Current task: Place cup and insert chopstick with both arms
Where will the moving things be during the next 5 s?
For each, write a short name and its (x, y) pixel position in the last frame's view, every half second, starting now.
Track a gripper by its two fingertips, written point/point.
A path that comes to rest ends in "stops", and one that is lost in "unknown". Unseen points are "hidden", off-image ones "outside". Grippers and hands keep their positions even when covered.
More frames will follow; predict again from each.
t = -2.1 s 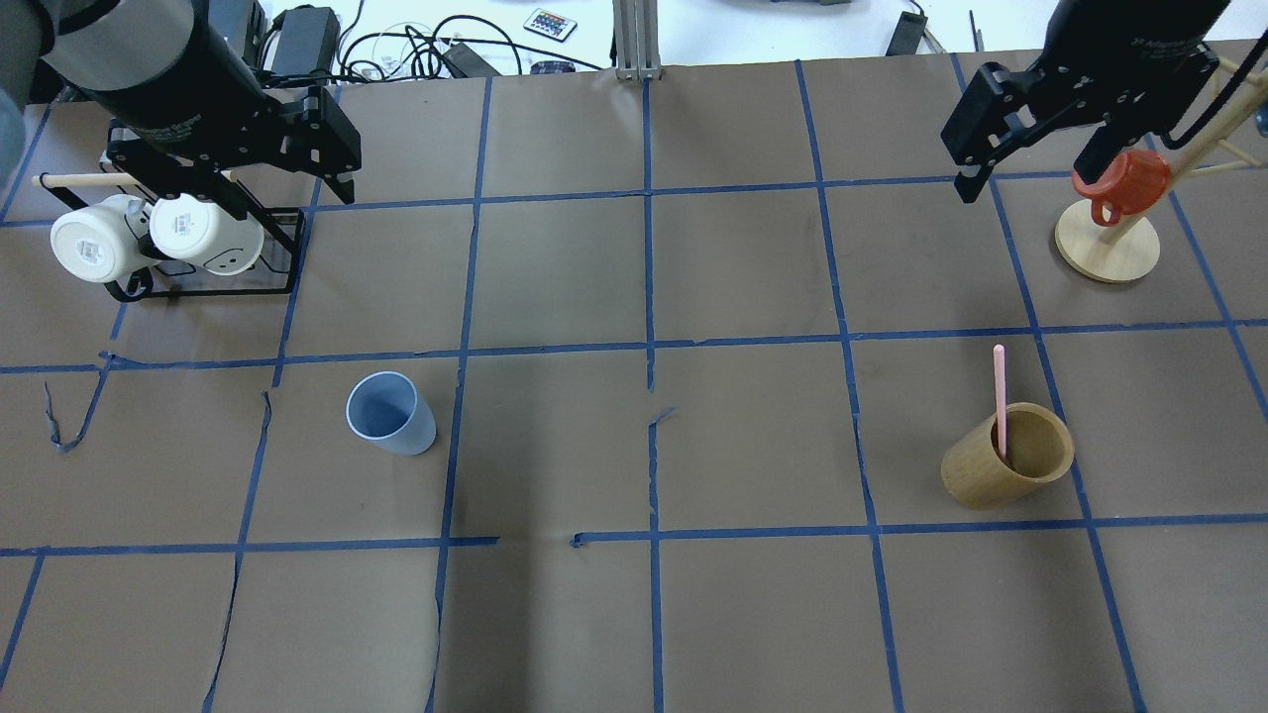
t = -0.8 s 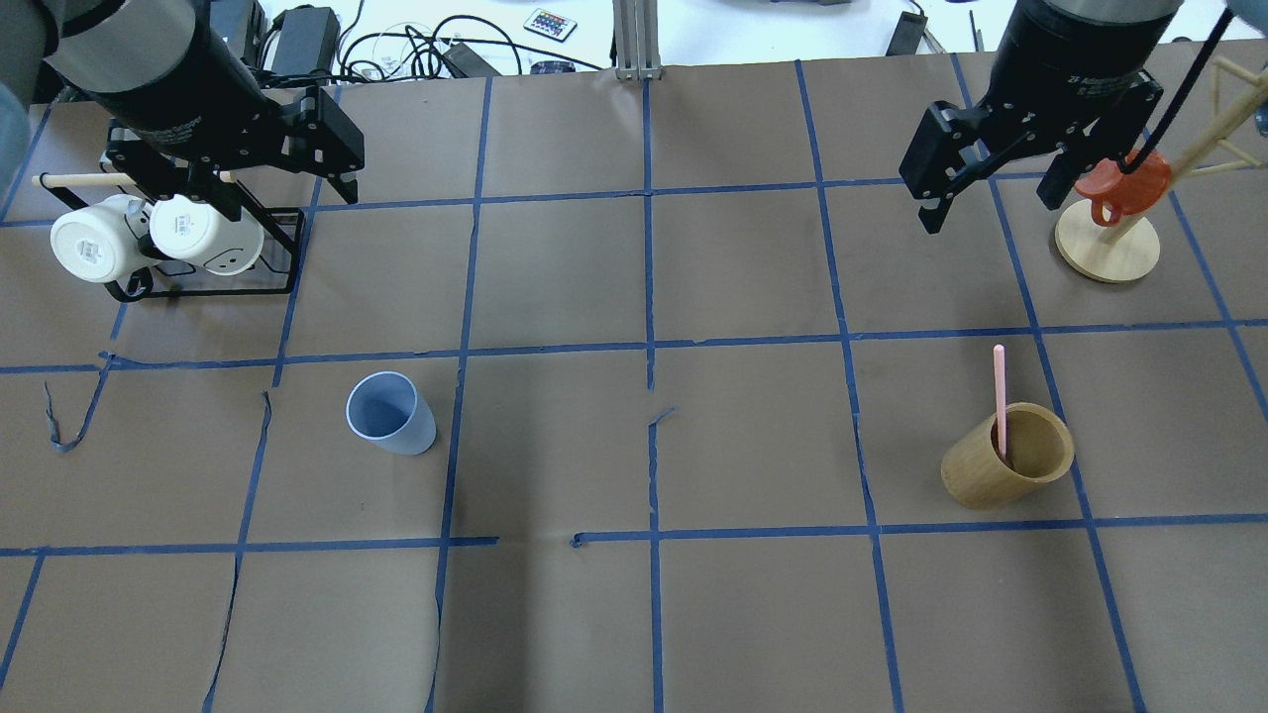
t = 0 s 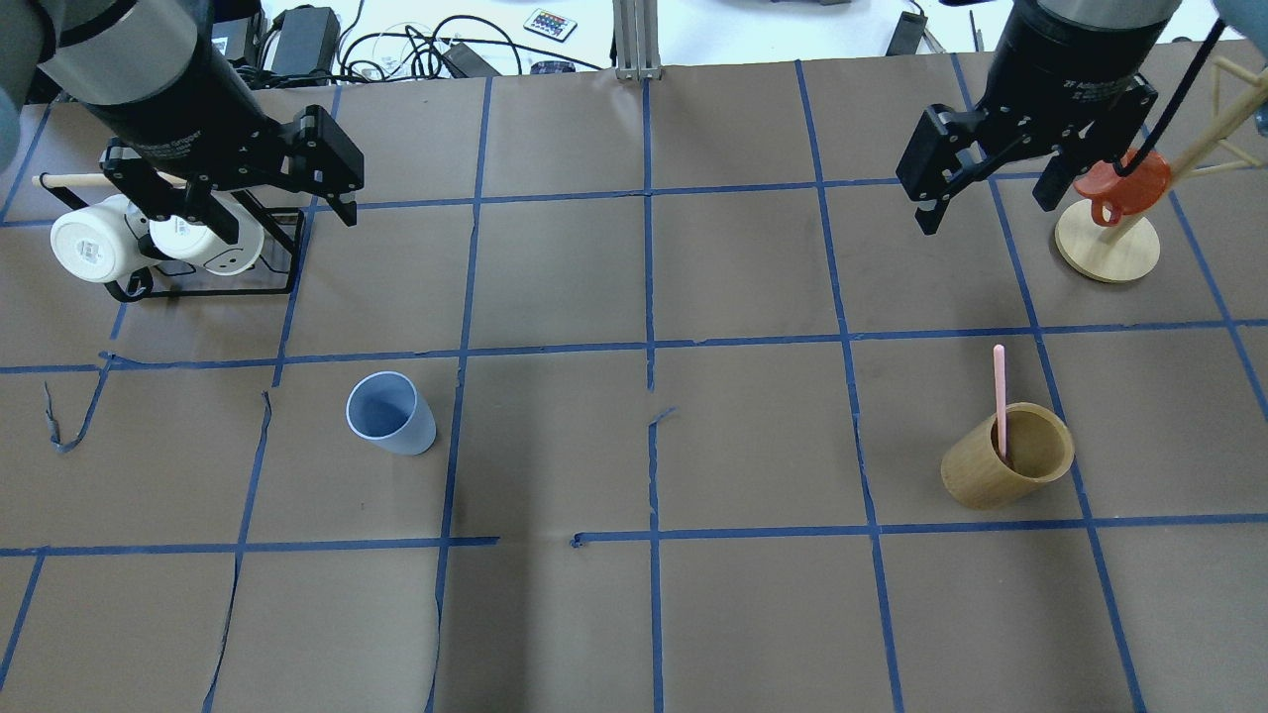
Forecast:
light blue cup: (392, 414) (392, 414) (392, 414) (392, 414) (392, 414) (392, 414) (392, 414) (392, 414) (397, 411) (446, 351) (559, 285)
robot's left gripper: (239, 234)/(348, 216) (228, 245)/(335, 226) (233, 321)/(326, 309) (268, 383)/(353, 370) (280, 396)/(362, 383) (300, 423)/(377, 410) (311, 428)/(381, 415) (327, 435)/(381, 423) (358, 425)/(365, 423) (406, 361)/(410, 359) (523, 294)/(527, 293)

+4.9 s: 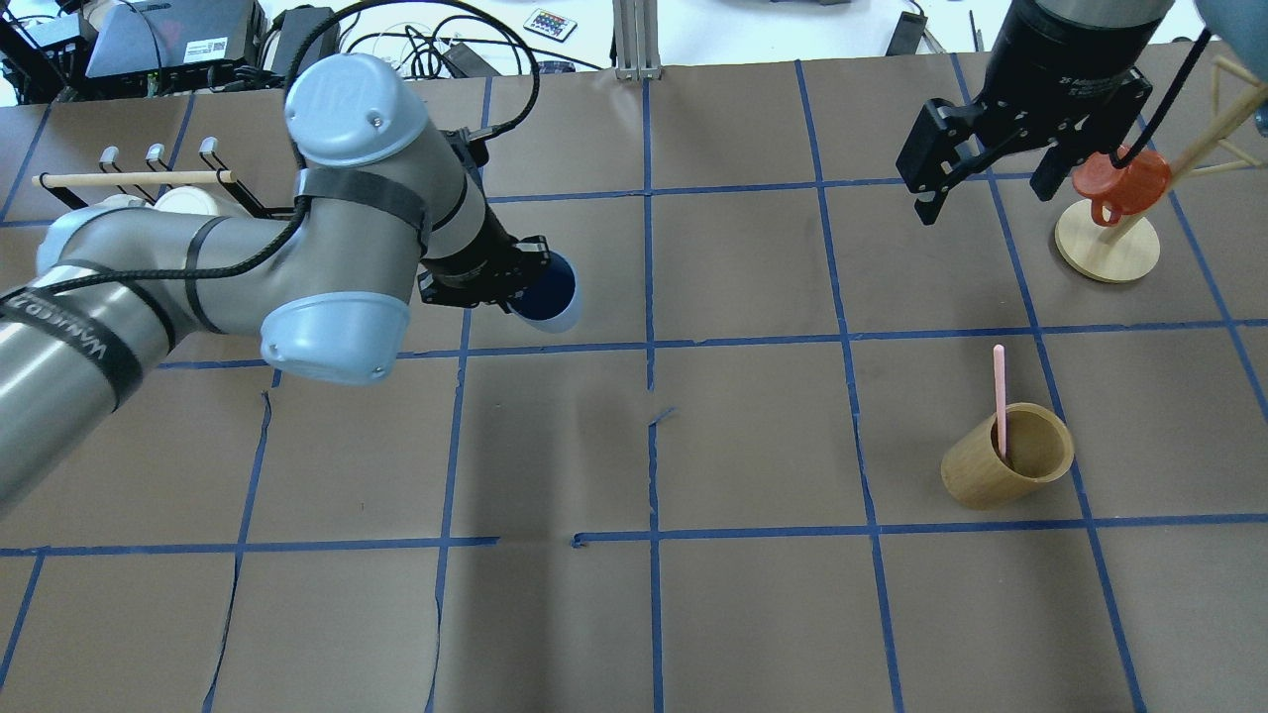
light blue cup: (545, 291) (627, 257) (639, 269) stops
robot's left gripper: (508, 304)/(512, 303) (592, 263)/(596, 262) (608, 277)/(612, 276) (604, 269)/(623, 263) (547, 235)/(618, 215) (412, 201)/(496, 187) (239, 208)/(336, 199) (183, 225)/(288, 205) (208, 230)/(315, 205) (218, 234)/(325, 208) (227, 245)/(333, 219)
robot's right gripper: (927, 214)/(1034, 193) (948, 203)/(1056, 185) (961, 202)/(1070, 186) (961, 203)/(1070, 187) (958, 206)/(1067, 191) (954, 213)/(1060, 199) (957, 279)/(1059, 265) (976, 344)/(1070, 327) (965, 372)/(1052, 356) (970, 385)/(1039, 373) (980, 385)/(1025, 377)

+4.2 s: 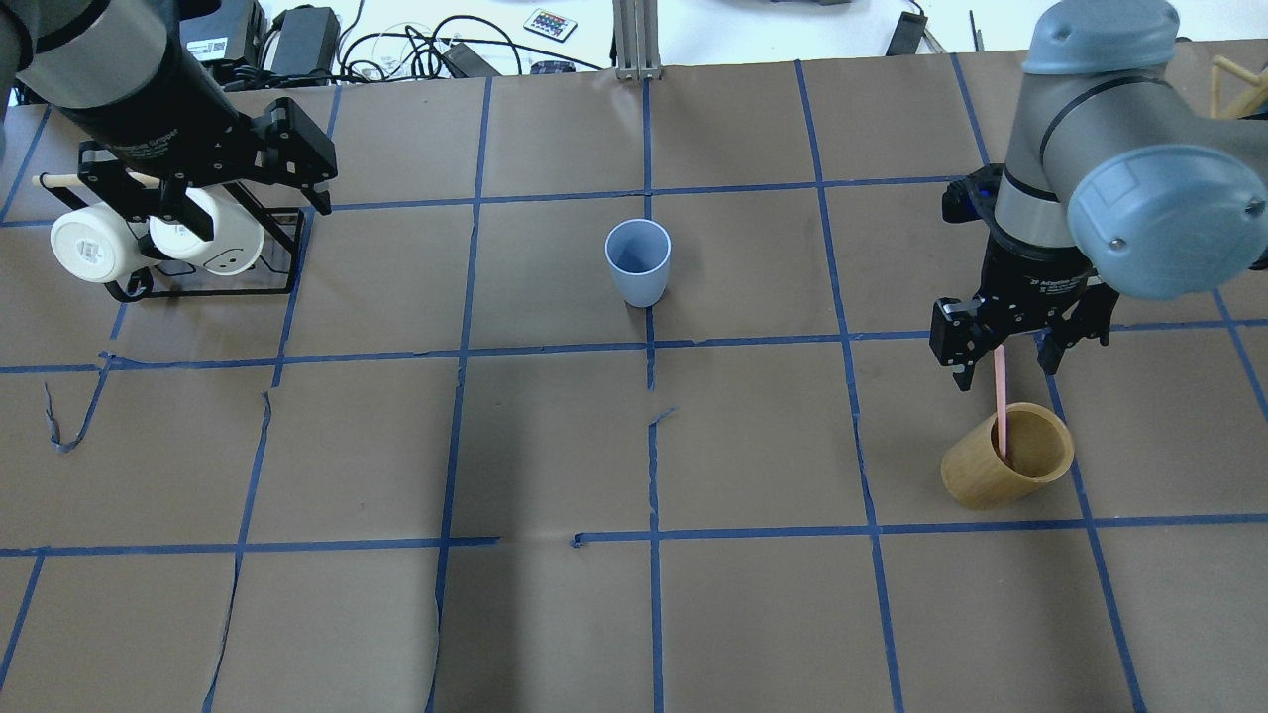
pink chopstick: (1001, 414) (1001, 414) (1001, 414) (1001, 414) (998, 419) (998, 424) (1022, 370) (994, 290) (862, 195) (728, 144) (655, 147)
robot's right gripper: (964, 380)/(1046, 365) (977, 387)/(1029, 378) (982, 384)/(1019, 378) (981, 380)/(1017, 373) (998, 375)/(1011, 373) (1005, 369)/(1015, 367) (1033, 322)/(1043, 320) (1033, 218)/(1045, 217) (909, 116)/(920, 117) (724, 77)/(735, 77) (640, 101)/(650, 101)

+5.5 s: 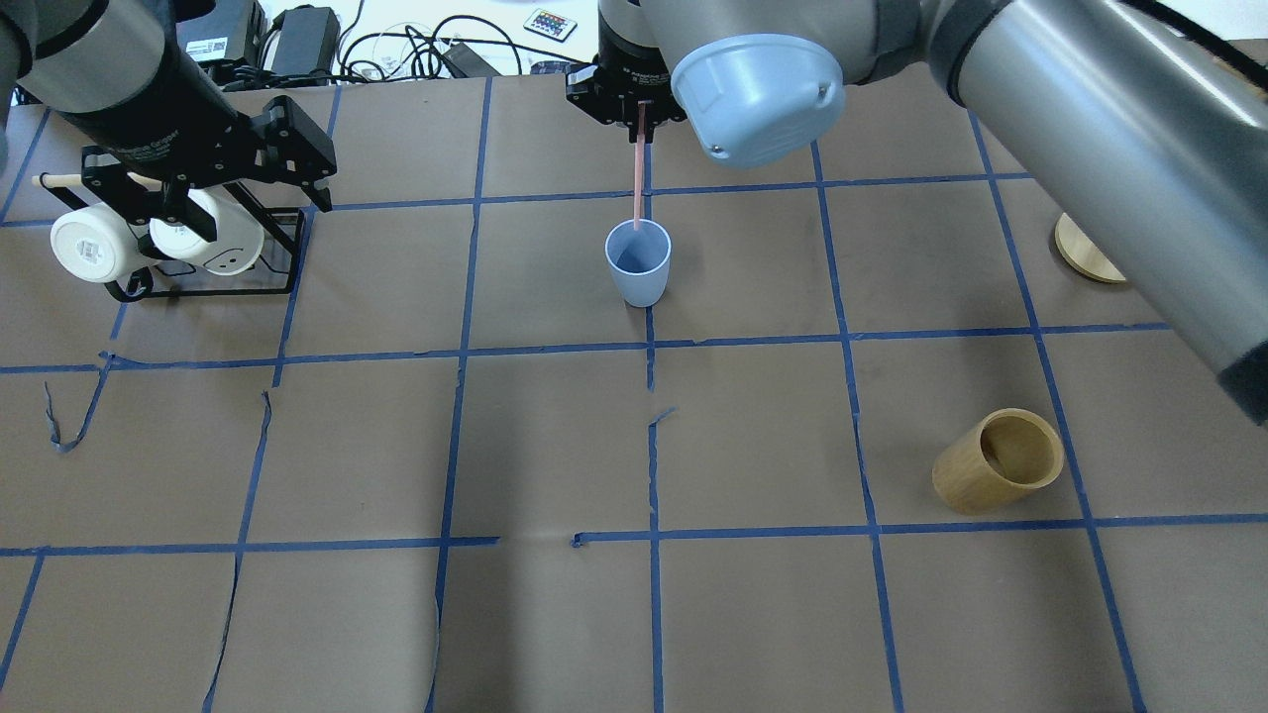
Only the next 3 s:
pink chopstick: (640, 178) (648, 207) (657, 236) (664, 259) stops
robot's right gripper: (637, 132)/(646, 132) (643, 150)/(652, 150) (624, 148)/(667, 148) (673, 128)/(769, 130) (808, 164)/(913, 155) (857, 241)/(966, 227) (880, 262)/(991, 248)

